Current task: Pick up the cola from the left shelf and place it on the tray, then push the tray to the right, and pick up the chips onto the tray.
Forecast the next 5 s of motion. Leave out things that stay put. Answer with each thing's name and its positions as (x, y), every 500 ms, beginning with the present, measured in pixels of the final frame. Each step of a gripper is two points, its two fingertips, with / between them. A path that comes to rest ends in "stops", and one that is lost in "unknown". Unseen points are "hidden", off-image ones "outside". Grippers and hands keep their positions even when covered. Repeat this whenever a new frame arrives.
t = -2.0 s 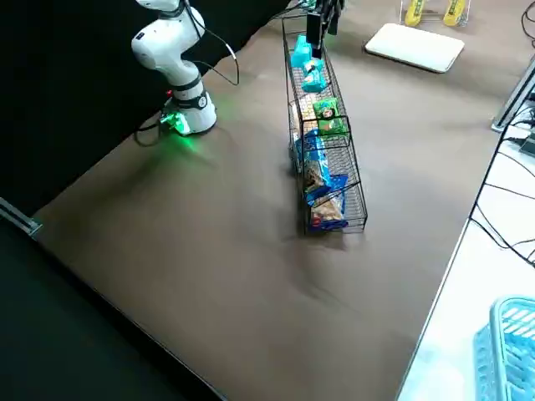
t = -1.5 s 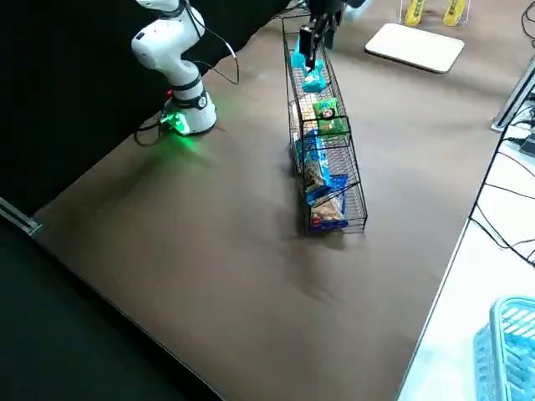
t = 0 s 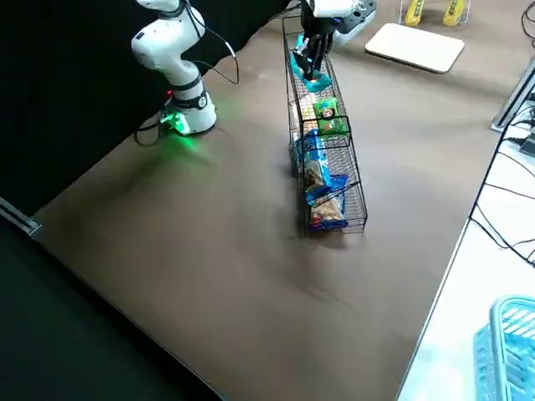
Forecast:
teal chip bag: (312, 74) (313, 72) (318, 64) (329, 46) (341, 29) (353, 31) (365, 39) (369, 46) (370, 53) (370, 63) (371, 74)
left gripper: (308, 79)/(317, 68) (312, 75)/(317, 68) (319, 66)/(322, 61) (331, 48)/(334, 43) (343, 30)/(345, 26) (355, 31)/(358, 27) (368, 40)/(370, 36) (372, 47)/(375, 43) (373, 55)/(375, 51) (373, 65)/(376, 61) (374, 75)/(376, 71)
right gripper: outside outside outside outside outside outside (426, 4)/(433, 6) (423, 2)/(437, 4) (419, 9)/(436, 11) (415, 29)/(426, 30) (410, 49)/(417, 50)

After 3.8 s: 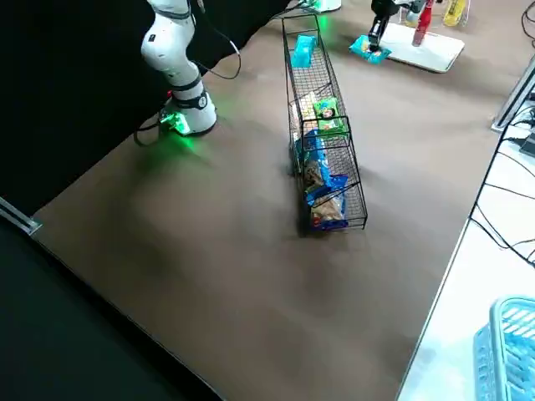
teal chip bag: (369, 49) (370, 59) (371, 70) (371, 78) (373, 80) (374, 83) (375, 86) (372, 92) (369, 97) stops
red cola bottle: (423, 23) (423, 23) (423, 23) (420, 25) (405, 38) (389, 50) (377, 60) (374, 62) stops
white tray: (415, 48) (415, 48) (415, 48) (412, 50) (397, 63) (382, 76) (370, 86) (368, 88) stops
left gripper: (373, 51)/(375, 47) (373, 61)/(376, 57) (373, 71)/(376, 67) (374, 80)/(376, 76) (375, 82)/(378, 78) (377, 84)/(379, 80) (377, 88)/(379, 83) (373, 93)/(375, 88) (371, 96)/(374, 89) (381, 80)/(390, 64) (370, 67)/(381, 47)
right gripper: (420, 1)/(440, 3) (416, 21)/(430, 23) (412, 41)/(421, 42) (409, 57)/(413, 59) (409, 60)/(413, 62) (409, 63)/(414, 64) (409, 67)/(413, 67) (405, 72)/(409, 72) (402, 76)/(406, 77) outside outside

